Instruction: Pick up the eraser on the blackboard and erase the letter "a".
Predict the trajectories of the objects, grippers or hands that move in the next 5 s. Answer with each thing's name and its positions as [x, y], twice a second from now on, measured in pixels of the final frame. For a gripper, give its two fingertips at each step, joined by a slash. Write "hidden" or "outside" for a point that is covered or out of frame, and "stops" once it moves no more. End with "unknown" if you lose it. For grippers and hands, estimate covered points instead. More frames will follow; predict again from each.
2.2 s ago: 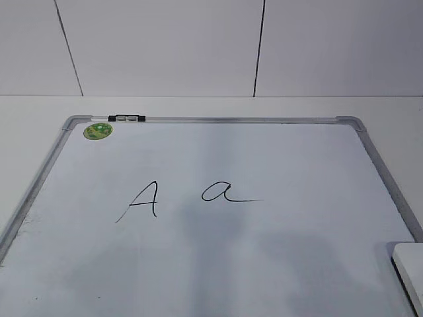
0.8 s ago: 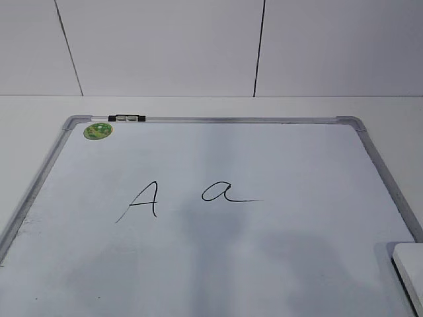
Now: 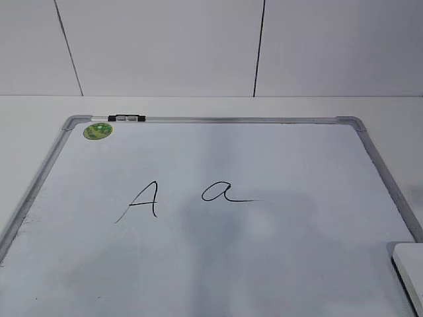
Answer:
right gripper: outside outside outside outside outside outside outside [422, 297]/[422, 296] [422, 300]/[422, 299] [418, 304]/[422, 302] [412, 303]/[422, 301]

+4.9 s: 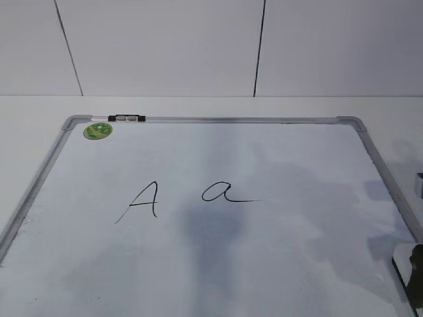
white board eraser: [422, 285] [422, 285] [422, 285] [422, 285] [422, 285] [422, 285] [422, 285] [422, 284] [422, 277] stops
right gripper: [414, 306]/[422, 304] [410, 300]/[422, 298] [410, 303]/[422, 301] [411, 308]/[422, 306] [410, 307]/[422, 305] [410, 307]/[422, 305] [410, 307]/[422, 305] [411, 306]/[422, 304] [417, 302]/[422, 299] [422, 304]/[422, 301] [422, 303]/[422, 299]

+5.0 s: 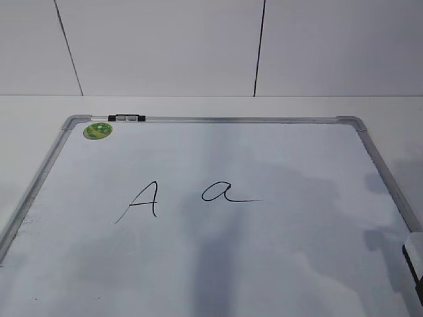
white board eraser: [422, 275] [422, 272] [422, 272] [422, 272] [422, 272] [422, 272] [422, 261] [381, 232] [312, 197] [262, 188] [243, 192]
left gripper: outside outside outside [18, 194]/[0, 195] [26, 203]/[5, 204] [26, 209]/[12, 210] [24, 210]/[16, 211] stops
right gripper: [422, 302]/[422, 299] [420, 299]/[422, 296] [420, 299]/[422, 296] [420, 299]/[422, 296] [420, 299]/[422, 296] [420, 299]/[422, 295] [419, 287]/[422, 283] [372, 252]/[389, 245] [294, 207]/[332, 194] [242, 194]/[284, 178] [224, 200]/[265, 181]

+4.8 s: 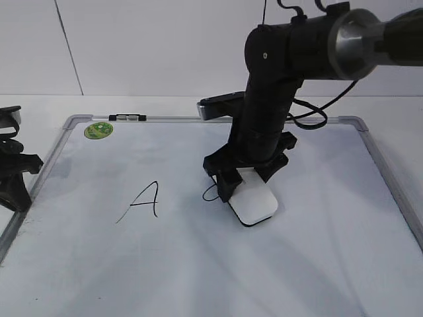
white board eraser: [243, 192] [242, 193] [219, 211] [242, 194] [271, 178] [227, 204] [216, 211] [248, 192] [239, 196] [235, 194] [255, 181]
right gripper: [225, 199]/[265, 181] [223, 202]/[263, 182] [198, 221]/[238, 197] [222, 203]/[260, 181] [252, 188]/[290, 167] [207, 214]/[246, 189] [196, 222]/[234, 197] [228, 202]/[267, 179] [219, 207]/[257, 183] [216, 205]/[253, 180] [236, 192]/[273, 169]

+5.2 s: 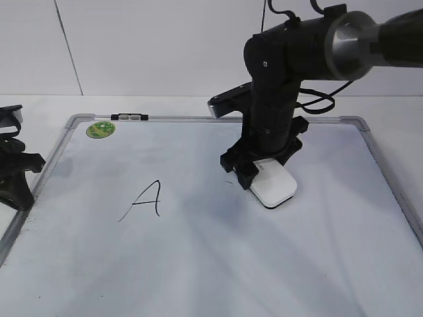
white board eraser: [264, 177] [222, 205] [249, 190] [291, 166] [337, 184] [386, 198] [385, 193] [385, 194] [385, 196] stops
left gripper: [28, 208]/[20, 209] [28, 208]/[20, 209] [28, 208]/[20, 209] [28, 208]/[20, 209] [28, 208]/[20, 209] [28, 208]/[20, 209] [28, 208]/[20, 209] [28, 208]/[20, 209] [28, 208]/[20, 209] [29, 208]/[19, 209] [35, 205]/[10, 208]
right gripper: [245, 188]/[282, 165] [202, 218]/[239, 191] [230, 201]/[267, 177] [270, 174]/[310, 154] [312, 189]/[359, 172] [361, 202]/[413, 194] [361, 196]/[412, 191] [360, 197]/[412, 193] [363, 190]/[414, 187] [368, 181]/[417, 180] [389, 167]/[422, 167]

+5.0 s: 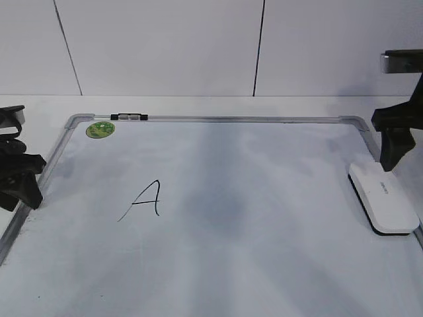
left gripper: [36, 207]/[11, 210] [18, 180]/[0, 183] outside outside outside outside outside outside outside outside outside
right gripper: [387, 170]/[422, 170] [409, 136]/[422, 136] outside outside outside outside outside outside outside outside outside

